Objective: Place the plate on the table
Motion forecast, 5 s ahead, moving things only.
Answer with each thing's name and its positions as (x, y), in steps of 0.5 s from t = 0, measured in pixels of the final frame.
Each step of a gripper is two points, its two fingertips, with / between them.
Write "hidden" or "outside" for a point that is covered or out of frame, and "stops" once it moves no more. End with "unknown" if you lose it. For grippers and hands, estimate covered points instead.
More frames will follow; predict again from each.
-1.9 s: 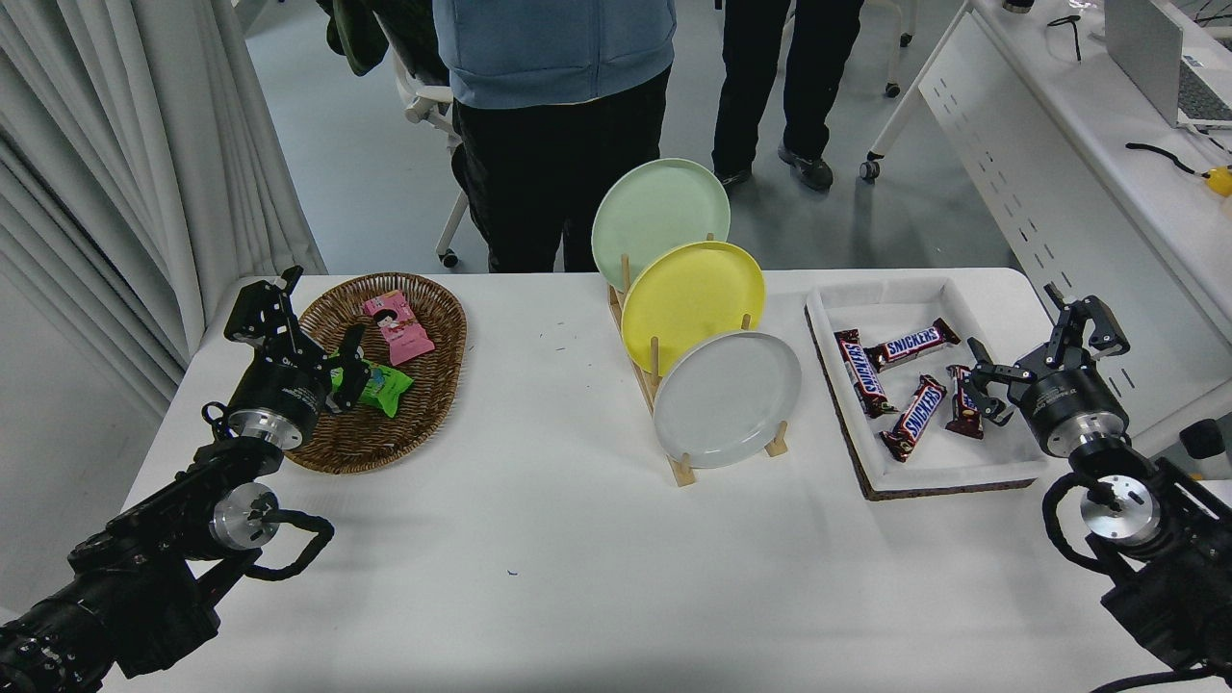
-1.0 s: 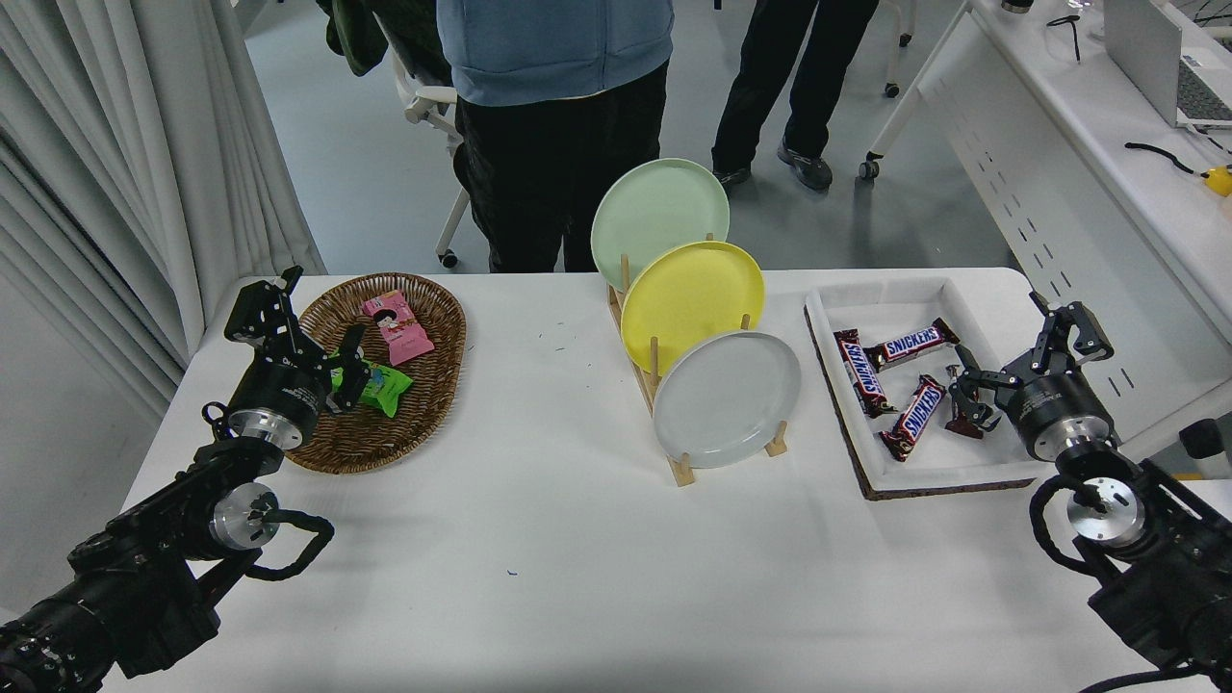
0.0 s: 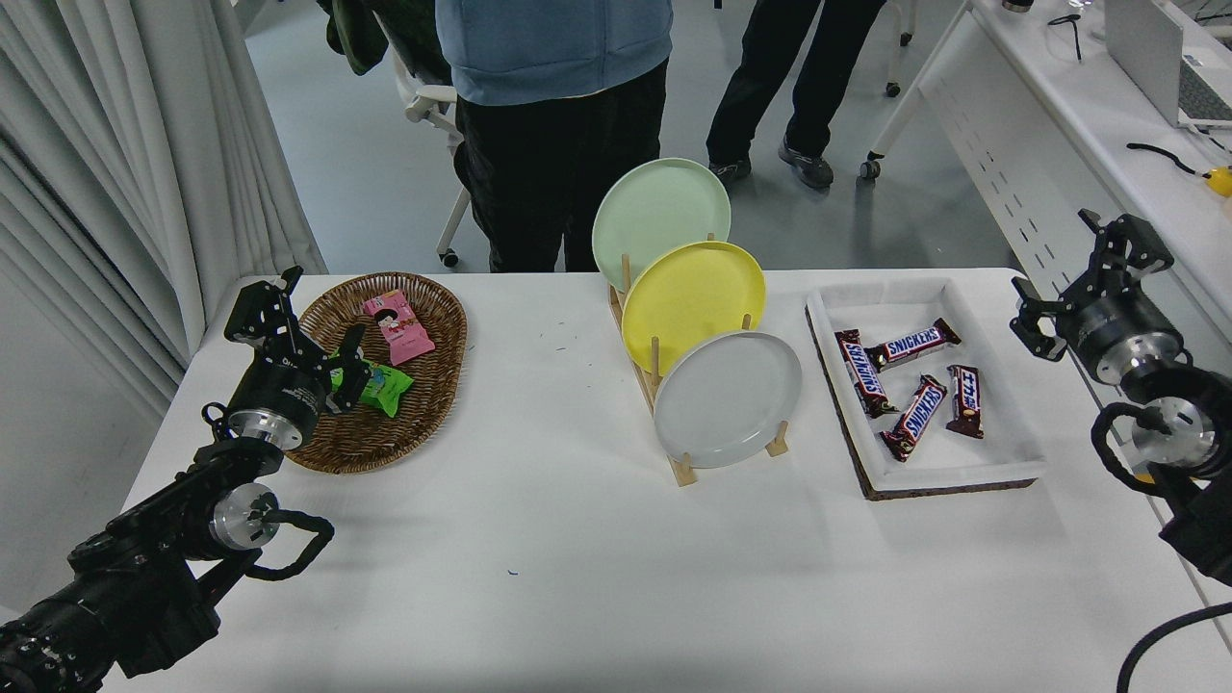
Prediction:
robot's right gripper: (1099, 209)/(1034, 272) (1091, 159)/(1059, 238) (1006, 170)/(999, 250) (978, 149)/(974, 230) (929, 177)/(918, 258) (875, 230)/(874, 309) (848, 295)/(859, 375) (820, 271)/(826, 354) (815, 230)/(813, 314) (819, 238)/(811, 320) (757, 279)/(752, 360)

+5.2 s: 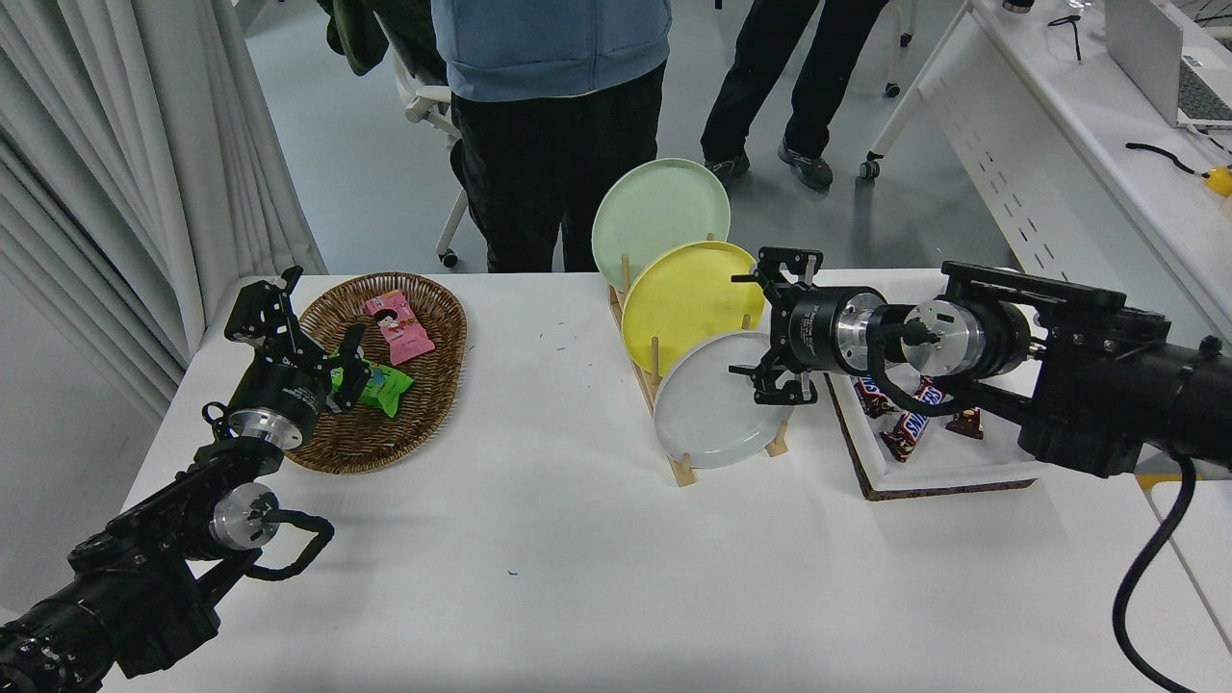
grey plate: (726, 398) (726, 398) (726, 398) (726, 398) (726, 398) (726, 398) (726, 398) (729, 404) (741, 373) (732, 246) (682, 194)
robot's right gripper: (746, 278)/(740, 358) (740, 275)/(737, 343) (730, 301)/(730, 348) (727, 310)/(727, 346) (729, 312)/(729, 336) (734, 315)/(735, 329) (741, 321)/(742, 331) (744, 327)/(744, 327) (753, 282)/(753, 282) (754, 153)/(754, 153) (722, 87)/(722, 87)

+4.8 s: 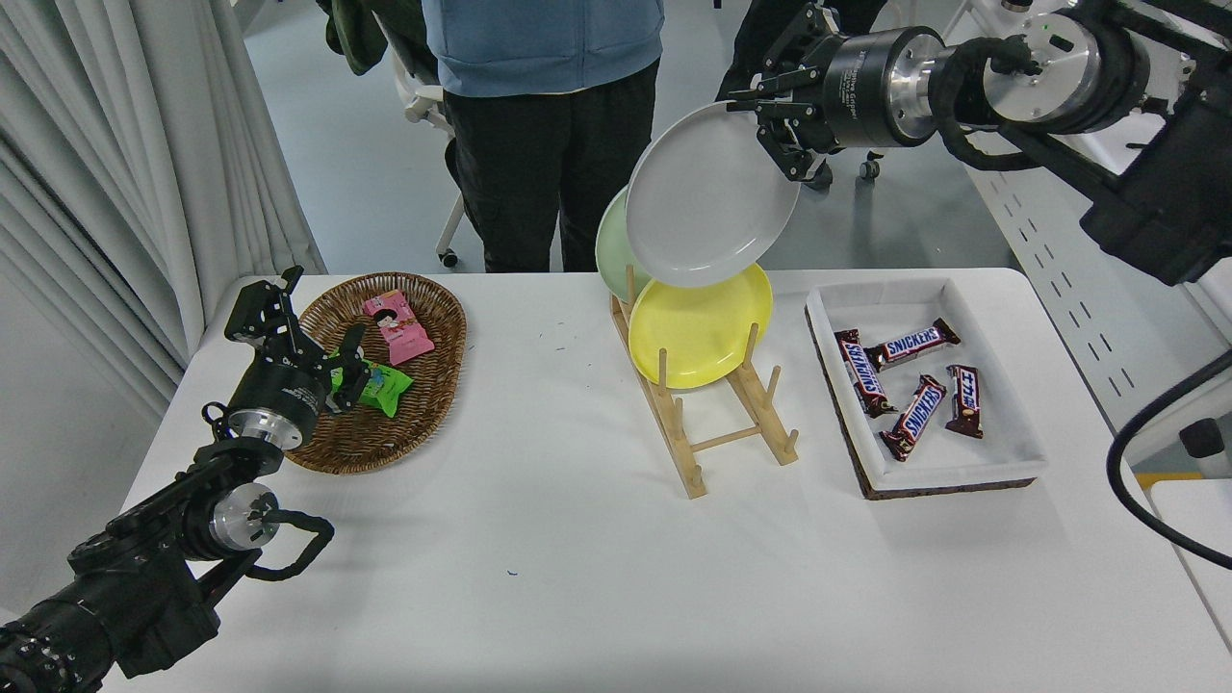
grey plate: (714, 194) (638, 193) (566, 204) (540, 323) (535, 418) (548, 461) (554, 495) (605, 526) (616, 539) stops
robot's right gripper: (743, 97)/(743, 97) (679, 90)/(679, 90) (604, 104)/(604, 104) (573, 240)/(573, 240) (604, 346)/(604, 346) (617, 391)/(617, 391) (619, 431)/(619, 431) (674, 475)/(674, 475) (683, 489)/(683, 489) stops

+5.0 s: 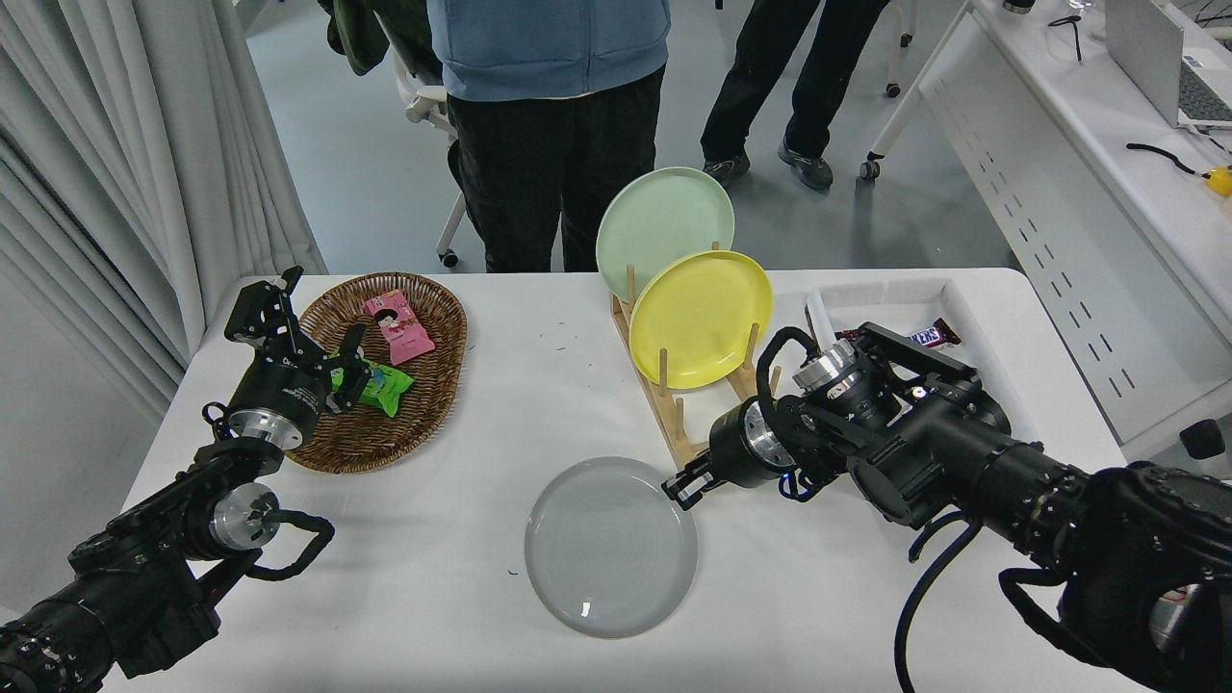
robot's right gripper: (678, 497)/(678, 497) (679, 499)/(664, 512) (694, 488)/(645, 529) (637, 440)/(604, 505) (557, 336)/(553, 423) (673, 152)/(675, 246) (816, 63)/(803, 165) (951, 123)/(915, 214) (1032, 166)/(958, 236) (1048, 238)/(970, 288) (1015, 252)/(939, 294)

